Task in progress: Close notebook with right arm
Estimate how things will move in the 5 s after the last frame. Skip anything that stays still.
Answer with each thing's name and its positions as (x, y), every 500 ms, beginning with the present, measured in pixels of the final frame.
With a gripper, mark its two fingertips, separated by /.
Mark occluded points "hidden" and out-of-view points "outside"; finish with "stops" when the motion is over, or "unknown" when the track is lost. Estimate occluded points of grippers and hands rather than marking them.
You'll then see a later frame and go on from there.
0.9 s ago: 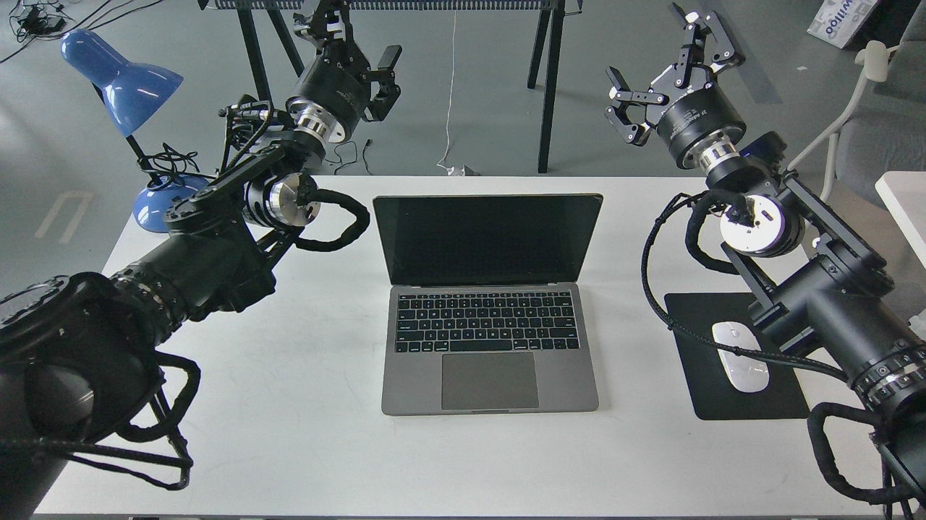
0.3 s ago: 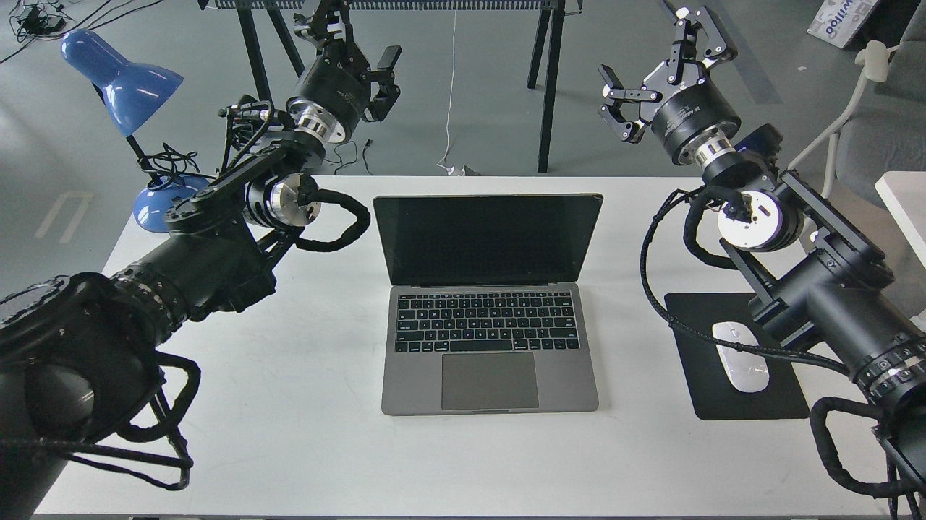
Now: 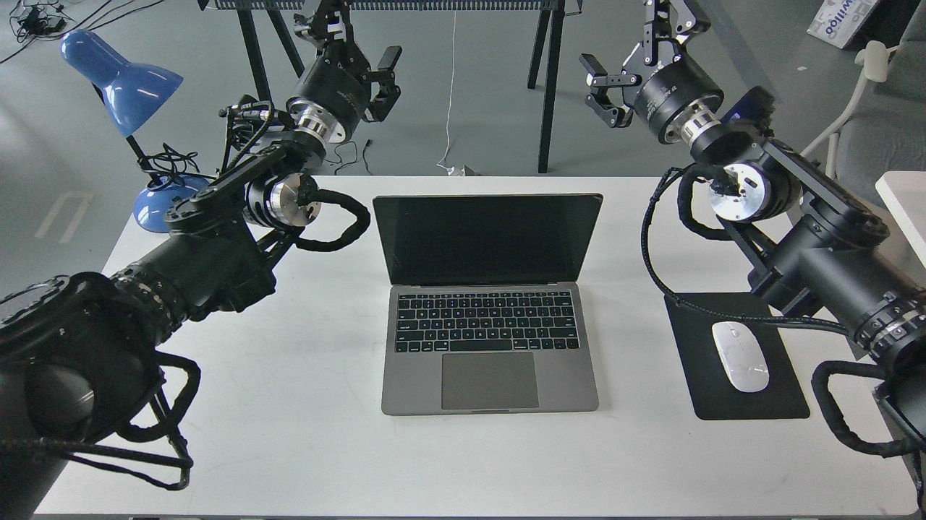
grey laptop: (489, 305) (489, 305) (489, 306) (489, 311) (489, 337) (489, 347) stops
robot's right gripper: outside/(581, 57) (501, 56)/(516, 113) (475, 101)/(494, 153) (473, 123)/(494, 173) (462, 184)/(485, 233) (466, 259)/(491, 305) (485, 304)/(515, 344) (493, 321)/(526, 356) (481, 273)/(509, 312) outside/(625, 60) outside/(633, 51)

